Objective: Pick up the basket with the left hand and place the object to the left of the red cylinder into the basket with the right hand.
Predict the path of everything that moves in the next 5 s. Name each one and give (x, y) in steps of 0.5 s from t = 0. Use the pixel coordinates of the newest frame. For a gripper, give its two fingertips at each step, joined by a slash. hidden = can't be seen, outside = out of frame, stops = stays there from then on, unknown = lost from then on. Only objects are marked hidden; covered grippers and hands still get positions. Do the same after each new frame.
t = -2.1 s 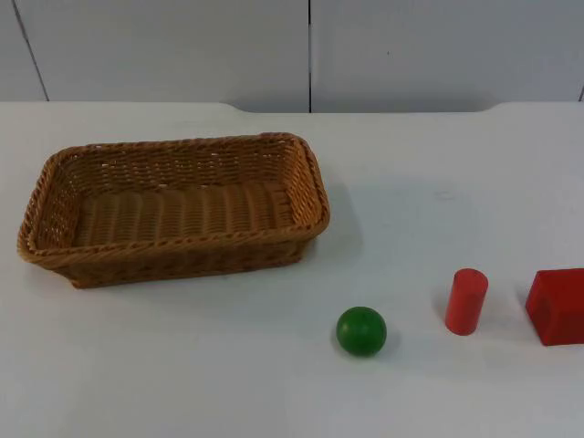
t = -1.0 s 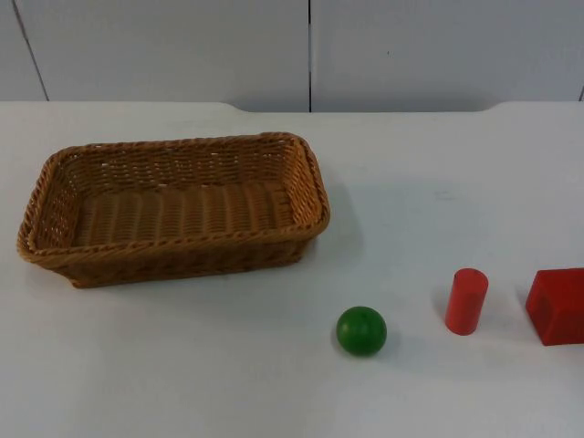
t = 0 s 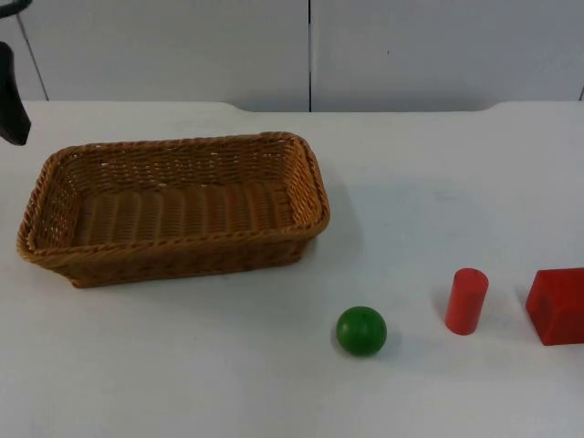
brown wicker basket: (174, 208) (174, 208) (174, 208) (171, 195) (150, 168) (128, 196) (132, 270) (127, 260) (127, 261) (125, 263) (109, 264)
robot's left gripper: outside/(8, 133) outside/(46, 149) (25, 220)/(85, 210) (62, 223)/(72, 220) outside/(9, 119) outside outside outside outside outside outside
robot's right gripper: outside outside outside outside outside outside outside outside (422, 318)/(469, 245) (388, 349)/(432, 282) (371, 350)/(413, 282)

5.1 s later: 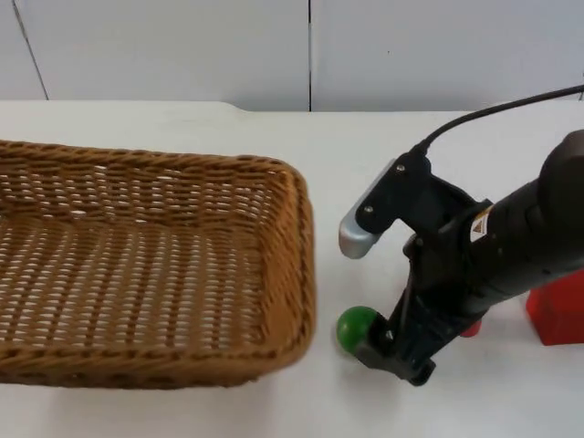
brown wicker basket: (105, 264) (89, 258) (89, 258) (89, 258) (90, 256) (92, 250) (93, 248) (95, 243) (99, 237) (127, 225) (169, 228)
green ball: (361, 331) (361, 331) (370, 245) (374, 142) (360, 74) hidden (180, 303) (182, 299) (188, 294) (220, 287) (259, 280)
robot's left gripper: outside outside outside outside outside outside outside outside outside outside (35, 232)/(45, 229)
robot's right gripper: (370, 350)/(412, 281) (349, 344)/(389, 277) (356, 339)/(374, 306) (379, 162)/(406, 127) (289, 113)/(320, 85) (166, 253)/(196, 221) (126, 135)/(203, 73) outside outside outside outside

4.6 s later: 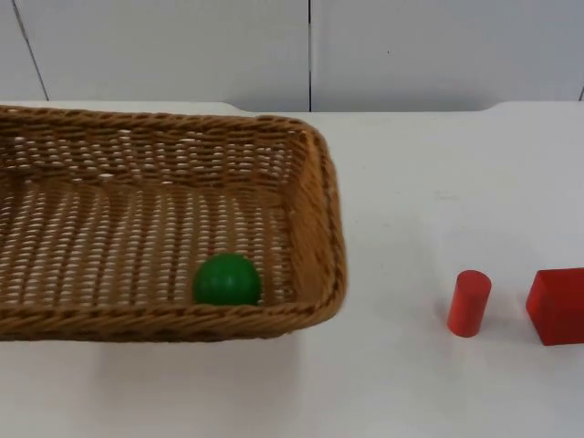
brown wicker basket: (133, 223) (178, 229) (198, 237) stops
green ball: (227, 286) (267, 278) (283, 275) stops
robot's left gripper: outside (53, 231)/(62, 228) (76, 248)/(91, 242) (34, 192)/(97, 171) outside outside outside stops

